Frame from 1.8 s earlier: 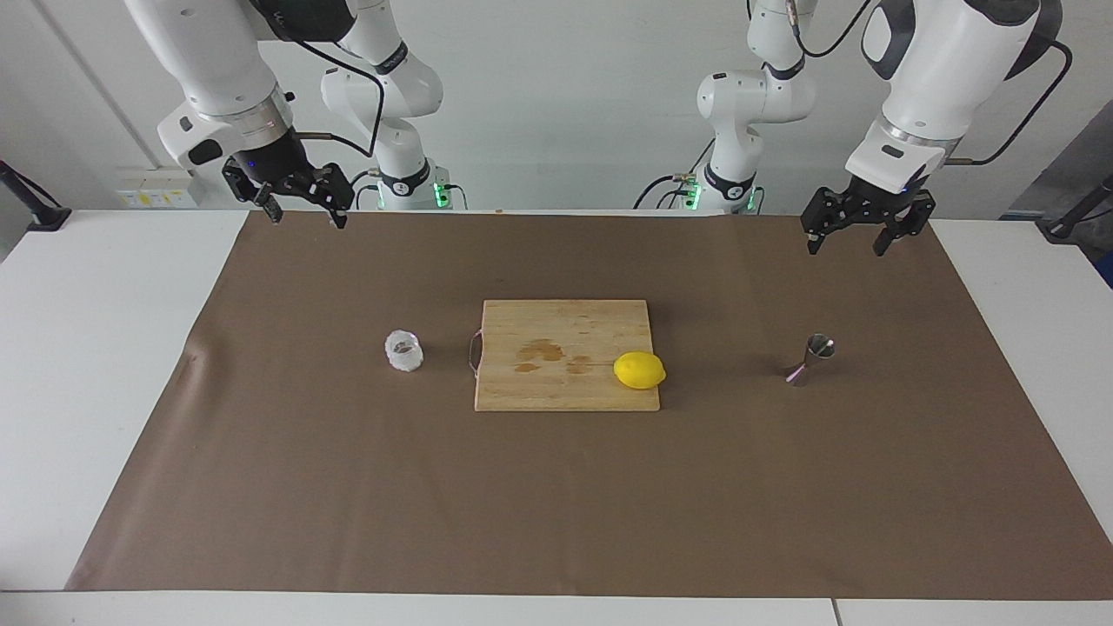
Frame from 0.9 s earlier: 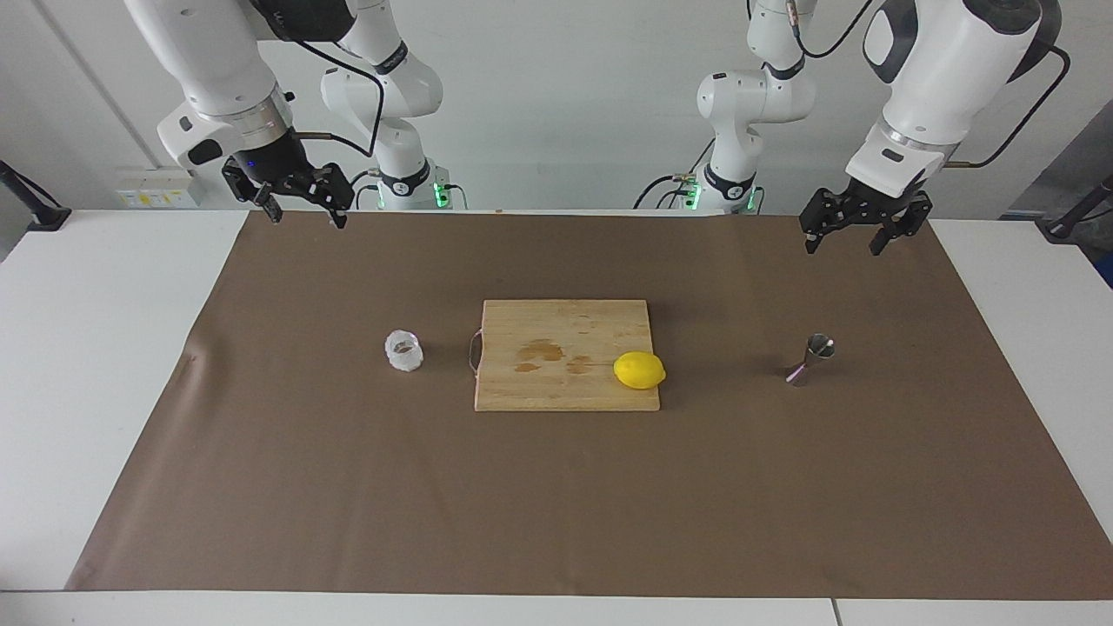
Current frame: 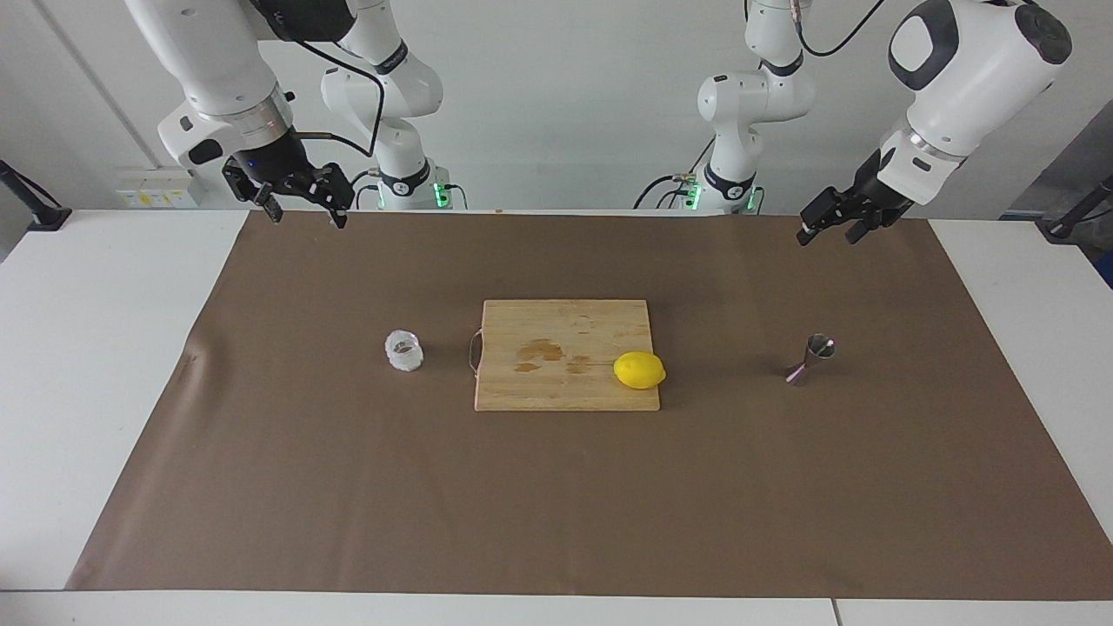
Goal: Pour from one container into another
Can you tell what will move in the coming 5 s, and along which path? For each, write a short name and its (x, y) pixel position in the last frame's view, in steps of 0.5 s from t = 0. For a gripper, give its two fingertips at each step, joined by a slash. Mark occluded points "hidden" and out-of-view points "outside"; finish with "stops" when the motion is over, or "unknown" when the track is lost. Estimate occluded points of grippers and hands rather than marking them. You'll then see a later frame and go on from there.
robot's left gripper: (804, 241)/(849, 239) (811, 246)/(841, 235) (812, 263)/(829, 242) (824, 285)/(832, 258) (838, 301)/(842, 269) (856, 317)/(852, 287) (858, 334)/(847, 311) (860, 333)/(849, 316) (861, 334)/(850, 315) (857, 343)/(842, 307) (837, 363)/(822, 321)

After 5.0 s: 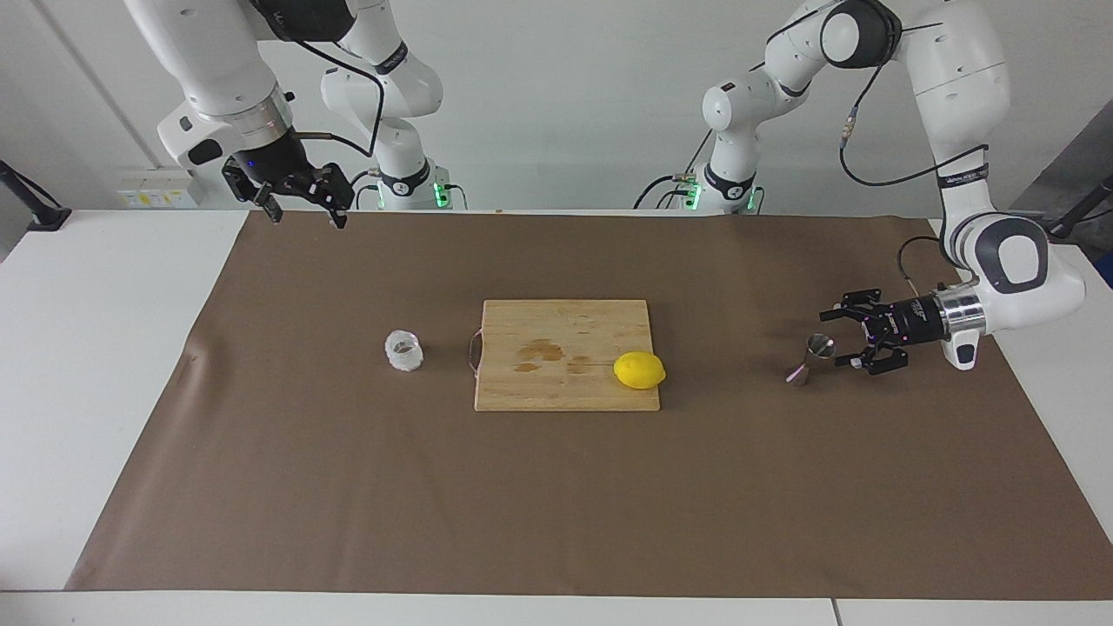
metal jigger: (809, 360) (809, 360) (809, 360) (809, 360) (807, 360) (806, 360) (805, 360) (780, 349) (716, 329) (644, 323) (579, 326)
robot's left gripper: (837, 362)/(823, 321) (834, 366)/(820, 324) (830, 369)/(815, 326) (828, 368)/(814, 328) (823, 364)/(812, 333) (818, 360)/(811, 338) (820, 361)/(812, 338) (798, 349)/(791, 327) (728, 329)/(726, 306) (648, 319)/(649, 294) (584, 329)/(584, 304)

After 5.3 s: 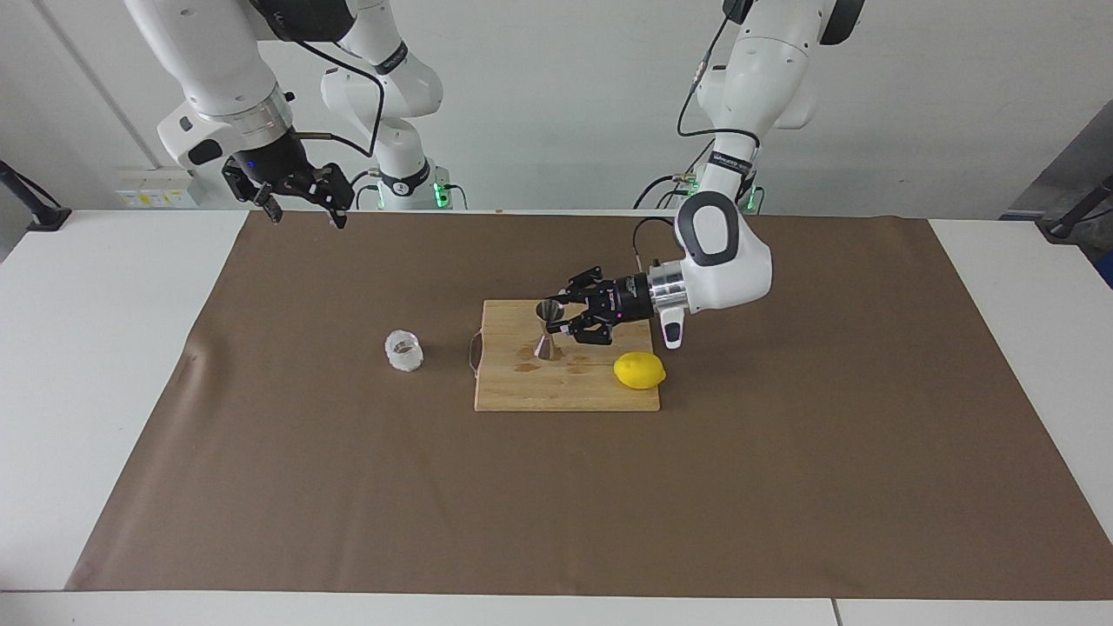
robot's left gripper: (548, 329)/(547, 306) (537, 329)/(535, 307) (539, 332)/(537, 310) (532, 331)/(529, 310) (536, 337)/(531, 303) (548, 333)/(550, 296) (614, 302)/(633, 278) (664, 305)/(693, 287) (725, 292)/(769, 284) (830, 296)/(885, 296) (835, 276)/(890, 274)
robot's right gripper: (281, 218)/(341, 223) (281, 218)/(341, 223) (281, 218)/(341, 223) (281, 218)/(341, 223) (281, 218)/(341, 223) (278, 218)/(338, 224) (279, 240)/(341, 239) (315, 294)/(368, 270) (360, 352)/(383, 310) (387, 374)/(393, 333) (396, 371)/(398, 332)

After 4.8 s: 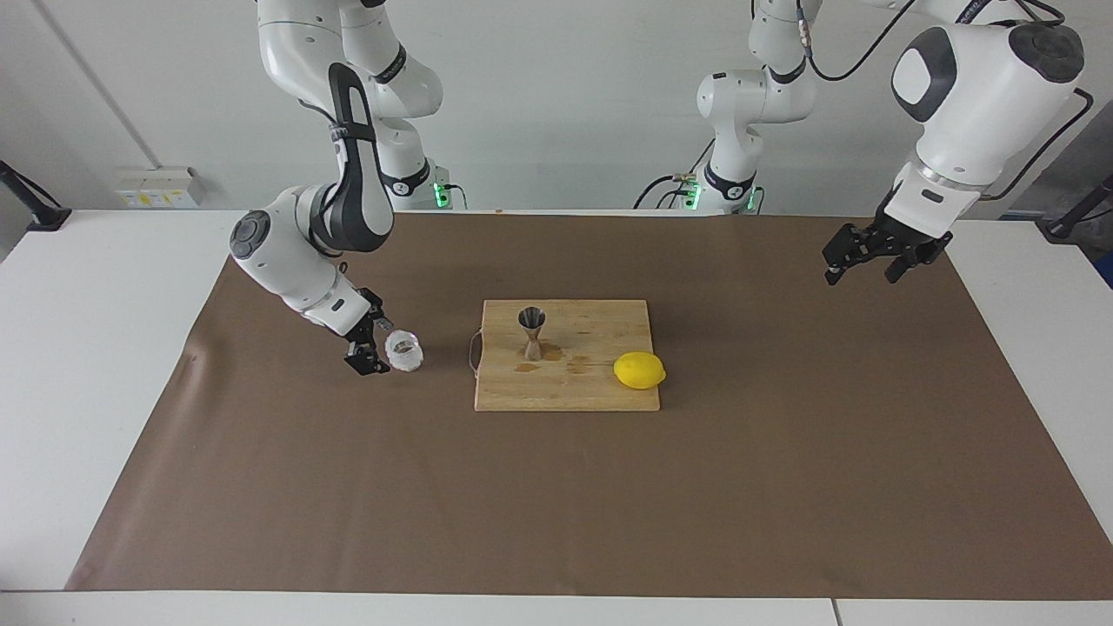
small clear glass: (403, 351) (403, 351) (405, 351) (412, 351) (441, 341) (472, 331) (486, 327) (492, 325) (498, 322) (495, 318) (492, 313)
robot's left gripper: (834, 280)/(889, 278) (832, 245)/(888, 243) (838, 237)/(894, 235) (848, 242)/(907, 238) (835, 241)/(894, 239) (829, 241)/(888, 239) (830, 241)/(890, 239) stops
robot's right gripper: (386, 370)/(389, 331) (407, 376)/(407, 338) (410, 372)/(411, 349) (415, 373)/(418, 351) (448, 363)/(452, 340) (475, 356)/(479, 332) (487, 351)/(488, 329) (491, 349)/(487, 328) (504, 343)/(495, 324) (504, 339)/(491, 321) (498, 335)/(484, 317)

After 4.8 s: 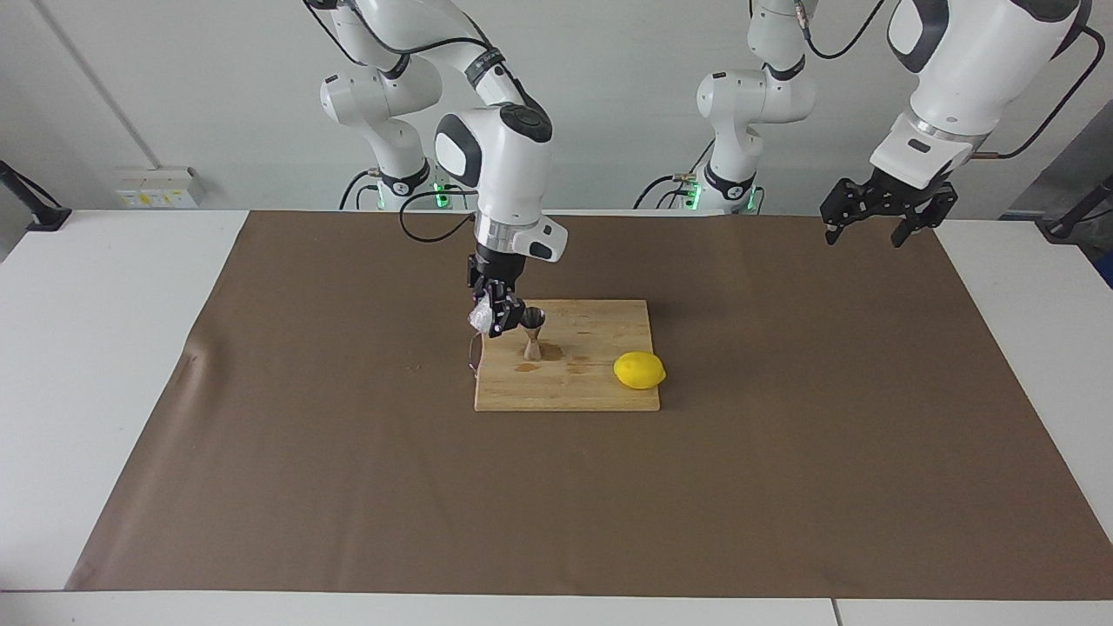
robot's right gripper: (495, 337)/(481, 318) (510, 334)/(495, 316) (509, 333)/(492, 315) (510, 332)/(493, 314) (514, 336)/(497, 318) (511, 339)/(494, 321) (512, 336)/(495, 318) (517, 329)/(501, 311) (512, 329)/(498, 311) (502, 331)/(490, 311) (485, 331)/(477, 310)

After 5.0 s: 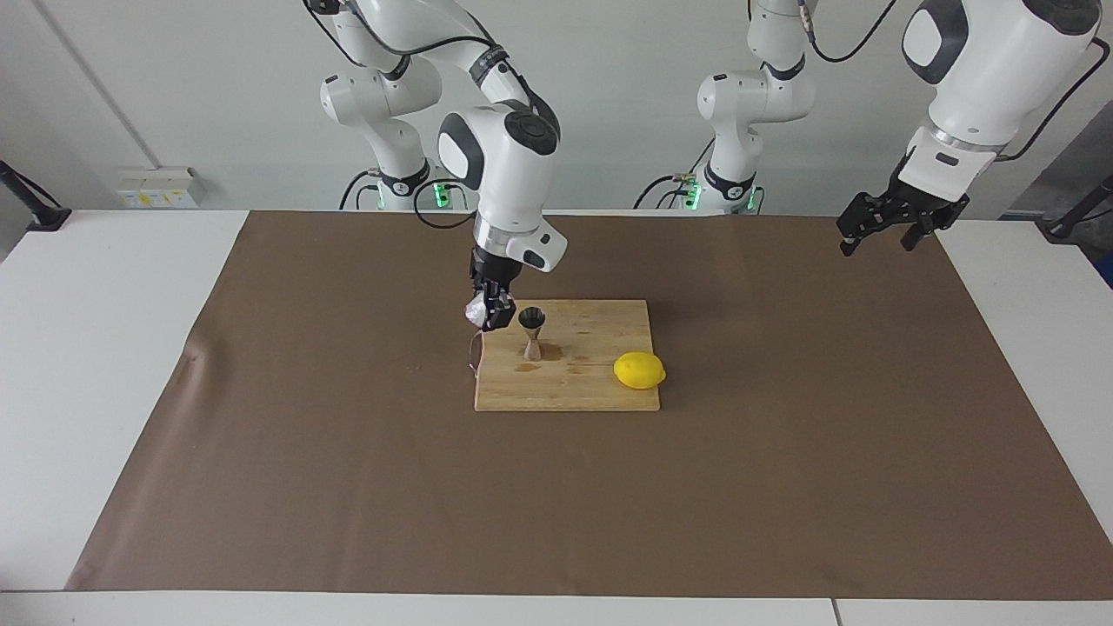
small clear glass: (483, 309) (459, 320) (428, 333) (392, 344) (373, 346) stops
robot's right gripper: (487, 331)/(479, 309) (447, 342)/(444, 318) (428, 357)/(430, 334) (388, 366)/(393, 343) (371, 368)/(377, 346) (369, 370)/(375, 340) (368, 367)/(379, 328) (358, 330)/(387, 292) (320, 291)/(370, 261) (295, 263)/(356, 244) (301, 250)/(363, 252)

